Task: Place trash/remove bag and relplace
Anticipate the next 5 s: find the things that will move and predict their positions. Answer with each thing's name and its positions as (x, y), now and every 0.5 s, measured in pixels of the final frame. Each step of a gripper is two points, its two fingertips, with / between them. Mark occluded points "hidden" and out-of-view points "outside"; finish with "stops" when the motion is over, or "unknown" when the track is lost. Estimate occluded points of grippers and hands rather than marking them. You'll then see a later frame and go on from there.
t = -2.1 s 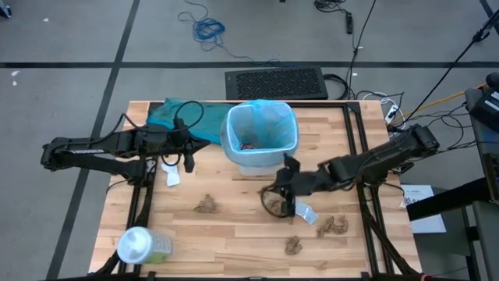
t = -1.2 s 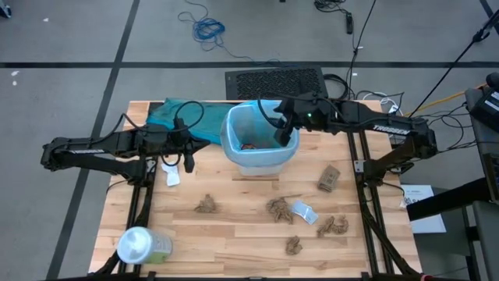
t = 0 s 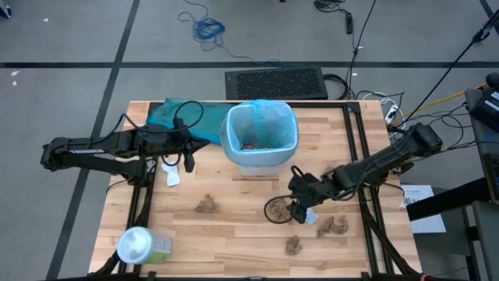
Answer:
large crumpled brown paper: (279, 209) (279, 209) (276, 212) (263, 217) (246, 193) (248, 126) (253, 146) stops
robot's right gripper: (285, 208)/(290, 198) (284, 201)/(289, 194) (277, 208)/(280, 202) (266, 212)/(266, 212) (251, 186)/(251, 186) (257, 122)/(257, 122) (260, 128)/(263, 120) (279, 131)/(280, 129) (305, 153)/(305, 153) (316, 181)/(317, 180) (318, 192)/(325, 185)

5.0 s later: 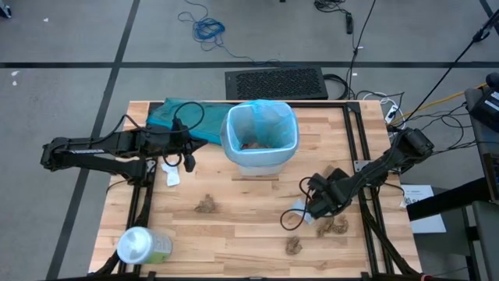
brown cardboard piece: (328, 179) (328, 180) (324, 183) hidden (280, 179) (264, 124) (267, 119) (267, 133) (267, 144) stops
robot's right gripper: (318, 192)/(325, 185) (321, 191)/(327, 185) (316, 193)/(316, 193) (304, 191)/(304, 191) (282, 187)/(282, 187) (268, 135)/(268, 135) (265, 119)/(270, 110) (278, 151)/(278, 150) (291, 187)/(291, 187) (296, 213)/(297, 212) (298, 217)/(304, 208)

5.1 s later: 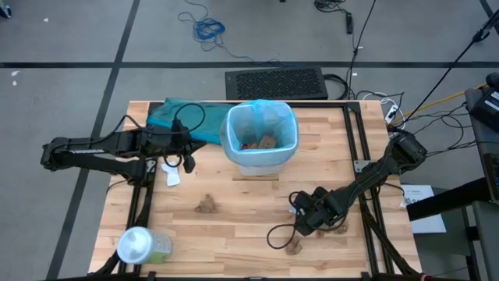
pale blue wrapper: (304, 212) (303, 211) (301, 208) (287, 198) (273, 180) (260, 161) (249, 146) stops
robot's left gripper: (206, 143)/(206, 143) (206, 143)/(206, 143) (206, 143)/(206, 143) (206, 143)/(206, 143) (206, 143)/(206, 143) (206, 144)/(206, 144) (201, 152)/(201, 152) (192, 162)/(192, 163) (198, 157)/(198, 157) (204, 155)/(204, 155) (205, 156)/(205, 156)
robot's right gripper: (298, 217)/(305, 207) (301, 212)/(308, 204) (303, 209)/(303, 209) (282, 203)/(282, 203) (268, 142)/(268, 142) (258, 128)/(258, 127) (254, 134)/(256, 123) (270, 150)/(271, 136) (299, 196)/(302, 186) (323, 230)/(326, 221) (332, 236)/(336, 224)

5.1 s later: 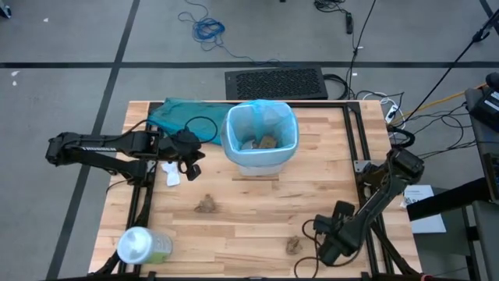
twisted brown paper: hidden hidden hidden (259, 196) (252, 140) (257, 126) (248, 141) stops
small crumpled brown paper: (206, 205) (206, 205) (206, 205) (206, 205) (206, 205) (206, 205) (206, 205) hidden hidden hidden (233, 141)
robot's left gripper: (205, 156)/(205, 156) (205, 157)/(205, 157) (211, 159)/(211, 159) (212, 165)/(212, 165) (211, 171)/(211, 171) (210, 185)/(210, 185) (206, 204)/(205, 209) (202, 204)/(200, 210) (207, 208)/(208, 208) (220, 193)/(220, 193) (231, 147)/(231, 147)
robot's right gripper: (332, 233)/(336, 220) (327, 225)/(329, 215) (286, 224)/(286, 223) (253, 201)/(253, 201) (252, 136)/(252, 136) (253, 129)/(256, 121) (252, 132)/(255, 117) (252, 133)/(254, 117) (250, 130)/(252, 117) (267, 108)/(269, 103) (291, 104)/(291, 104)

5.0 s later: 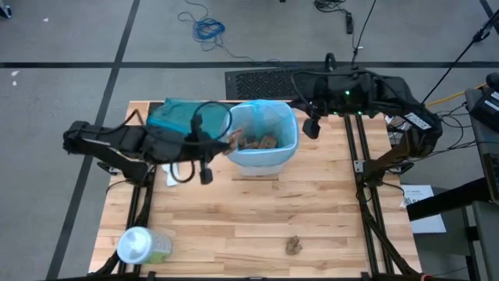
small crumpled brown paper: (233, 141) (244, 136) (251, 135) (250, 140) stops
robot's left gripper: (233, 145)/(233, 145) (251, 125)/(252, 125) (249, 122)/(250, 127) (212, 125)/(212, 126) (186, 146)/(187, 146) (182, 166)/(182, 167) (177, 165)/(175, 170) (179, 161)/(177, 166) (176, 164)/(174, 168) (170, 166)/(169, 168) (161, 158)/(161, 158)
robot's right gripper: (291, 103)/(291, 103) (286, 109)/(286, 109) (285, 116)/(285, 116) (287, 116)/(287, 116) (305, 114)/(305, 114) (303, 123)/(303, 123) stops

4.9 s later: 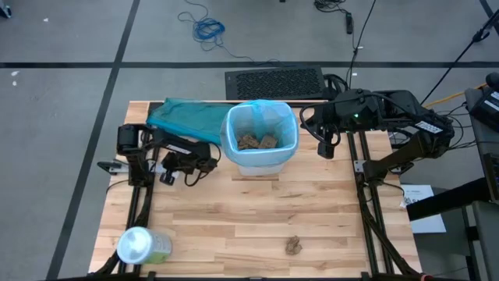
white wrapper: (165, 169) hidden hidden hidden (239, 121) (250, 132) (261, 143) stops
robot's left gripper: (162, 162)/(162, 162) (173, 139)/(173, 139) (181, 108)/(181, 108) (219, 110)/(219, 110) (238, 122)/(238, 122) (244, 124)/(244, 128) (238, 124)/(239, 128) (234, 123)/(235, 127) (231, 124)/(232, 128) stops
robot's right gripper: (301, 126)/(301, 126) (300, 126)/(300, 126) (299, 125)/(299, 125) (298, 124)/(298, 124) (292, 127)/(292, 127) (292, 129)/(292, 129) (291, 173)/(291, 173) (302, 218)/(302, 218) (301, 247)/(302, 246) (298, 258)/(302, 252) (294, 248)/(299, 237)

